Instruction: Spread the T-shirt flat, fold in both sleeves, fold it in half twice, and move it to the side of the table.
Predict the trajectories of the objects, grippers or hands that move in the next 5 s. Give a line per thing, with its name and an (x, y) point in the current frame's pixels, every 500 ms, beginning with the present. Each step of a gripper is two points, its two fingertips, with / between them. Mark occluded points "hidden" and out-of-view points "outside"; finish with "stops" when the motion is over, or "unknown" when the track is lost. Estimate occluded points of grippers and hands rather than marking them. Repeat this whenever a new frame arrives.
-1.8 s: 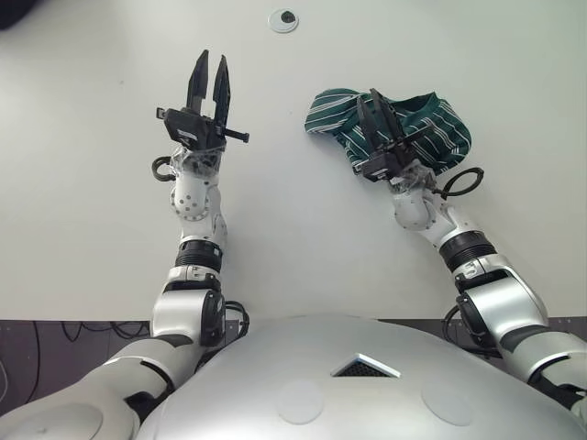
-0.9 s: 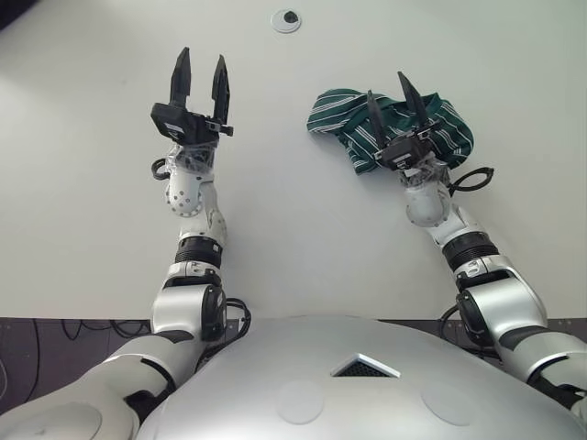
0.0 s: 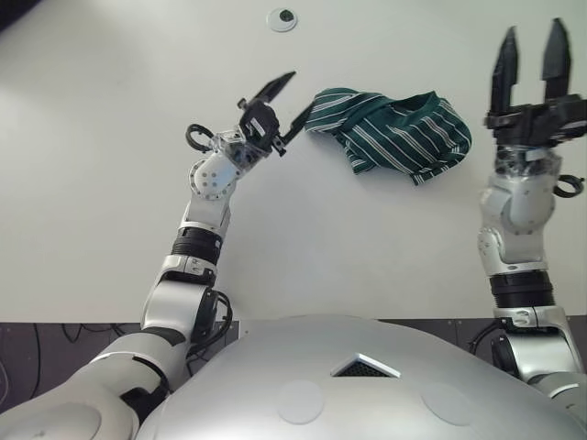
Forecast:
green striped T-shirt: (394, 133) (394, 133) (394, 133) (394, 133) (388, 131) (373, 125) (363, 122) (363, 120) (363, 98) (362, 44) (356, 24)
left gripper: (295, 71)/(314, 103) (313, 117)/(327, 142) (321, 121)/(332, 140) (323, 118)/(330, 129) (318, 108)/(320, 114) (304, 79)/(307, 90) (296, 61)/(299, 74) (295, 59)/(299, 72) (295, 59)/(299, 71) outside outside
right gripper: (513, 26)/(558, 17) (511, 26)/(555, 17) (512, 22)/(557, 12) (509, 20)/(554, 10) (487, 41)/(526, 28) (448, 88)/(473, 71) (427, 119)/(444, 99) (435, 117)/(445, 107) (439, 115)/(444, 111) outside outside

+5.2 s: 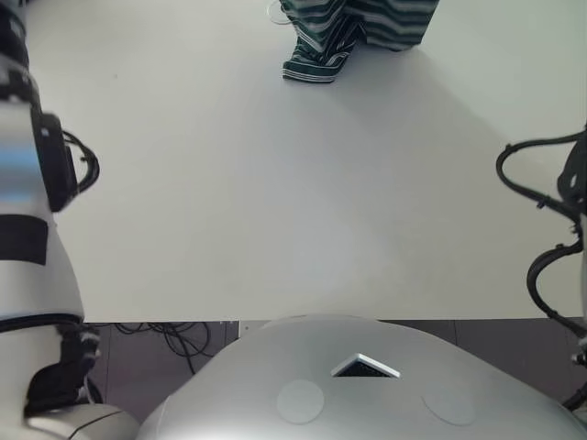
green striped T-shirt: (352, 25) (330, 174) (321, 188) (332, 57) (341, 14) (326, 100) (319, 164) (320, 177) stops
left gripper: outside (250, 262)/(250, 266) (256, 201)/(256, 207) outside outside (214, 177)/(214, 181) (238, 249)/(237, 255) (225, 241)/(228, 247) (201, 208)/(209, 215) (190, 190)/(196, 195) (190, 186)/(192, 190)
right gripper: outside (420, 247)/(421, 242) (405, 231)/(407, 222) outside outside (411, 202)/(413, 196) (407, 252)/(408, 245) (411, 264)/(414, 250) (417, 264)/(422, 240) (417, 258)/(427, 231) (413, 251)/(427, 225)

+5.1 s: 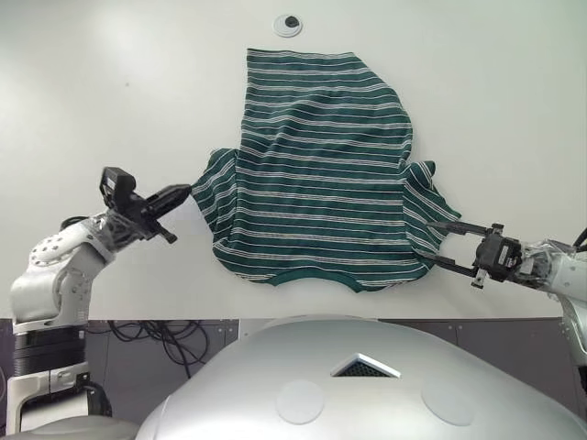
left gripper: (190, 185)/(192, 189) (265, 169)/(267, 172) (233, 177)/(240, 182) (200, 186)/(213, 192) (182, 191)/(195, 197) (184, 189)/(190, 194) (204, 179)/(206, 183) (272, 177)/(275, 182) (269, 178)/(274, 186) (222, 200)/(230, 215) (235, 249)/(234, 263)
right gripper: (413, 250)/(427, 224) (448, 192)/(468, 170) (451, 207)/(468, 190) (454, 223)/(468, 210) (456, 232)/(468, 222) (455, 230)/(468, 220) (453, 228)/(466, 218) (448, 229)/(459, 220) (435, 229)/(440, 223) (407, 219)/(410, 215) (368, 218)/(371, 212)

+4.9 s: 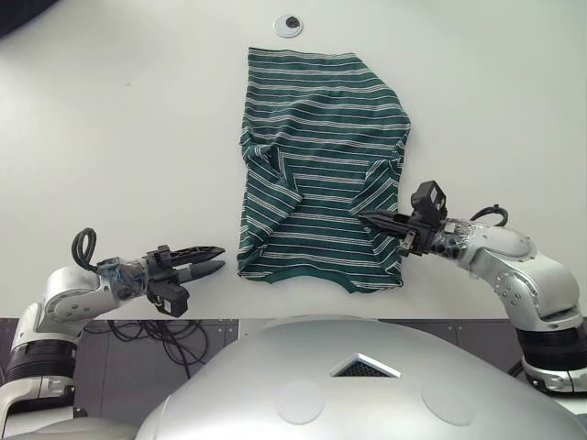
green striped T-shirt: (322, 169) (322, 169) (321, 171) (322, 183) (323, 193) (321, 157) (313, 145) (302, 156) (287, 175) stops
left gripper: (225, 249)/(225, 263) (264, 250)/(262, 263) (263, 257)/(261, 264) (255, 272)/(253, 279) (244, 233)/(245, 241) (248, 109)/(251, 115) (250, 90)/(252, 98) (262, 92)/(259, 103) (284, 87)/(281, 102) (231, 133)/(239, 156) (241, 228)/(241, 250)
right gripper: (358, 216)/(360, 212) (399, 236)/(403, 224) (400, 283)/(401, 271) (387, 293)/(388, 287) (408, 254)/(409, 247) (408, 135)/(411, 128) (385, 130)/(387, 120) (350, 188)/(347, 172) (299, 230)/(298, 208) (376, 196)/(383, 173) (363, 233)/(366, 202)

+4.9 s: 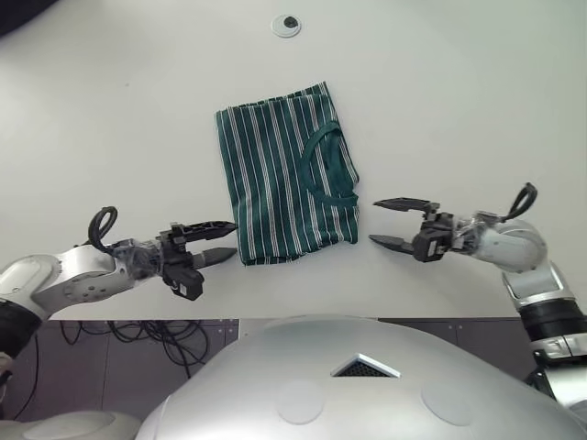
green striped T-shirt: (288, 177) (288, 177) (290, 178) (296, 214) (297, 231) (292, 222) (285, 216) (281, 213) (278, 208) (274, 203) (278, 199)
left gripper: (237, 225)/(237, 250) (260, 239)/(259, 251) (270, 244)/(268, 251) (254, 278)/(252, 290) (238, 264)/(236, 276) (228, 212)/(228, 224) (209, 177)/(216, 188) (199, 164)/(211, 176) (228, 189)/(235, 205) (256, 214)/(259, 234) (247, 173)/(256, 196)
right gripper: (369, 236)/(373, 203) (341, 217)/(339, 198) (328, 224)/(325, 217) (353, 273)/(350, 263) (362, 265)/(360, 250) (344, 210)/(344, 198) (325, 191)/(327, 180) (317, 203)/(321, 189) (315, 185)/(318, 173) (312, 168)/(315, 158) (295, 165)/(299, 152)

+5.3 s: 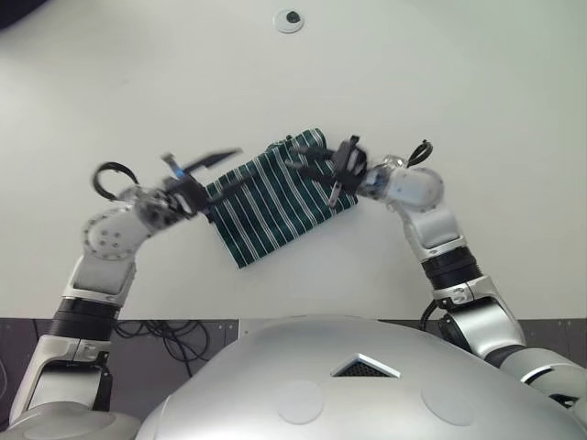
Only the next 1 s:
green striped T-shirt: (281, 196) (387, 103) (469, 121)
left gripper: (242, 149)/(254, 174) (218, 35)/(243, 52) (220, 2)/(246, 12)
right gripper: (285, 163)/(289, 148) (396, 115)/(403, 100) (507, 75)/(527, 70)

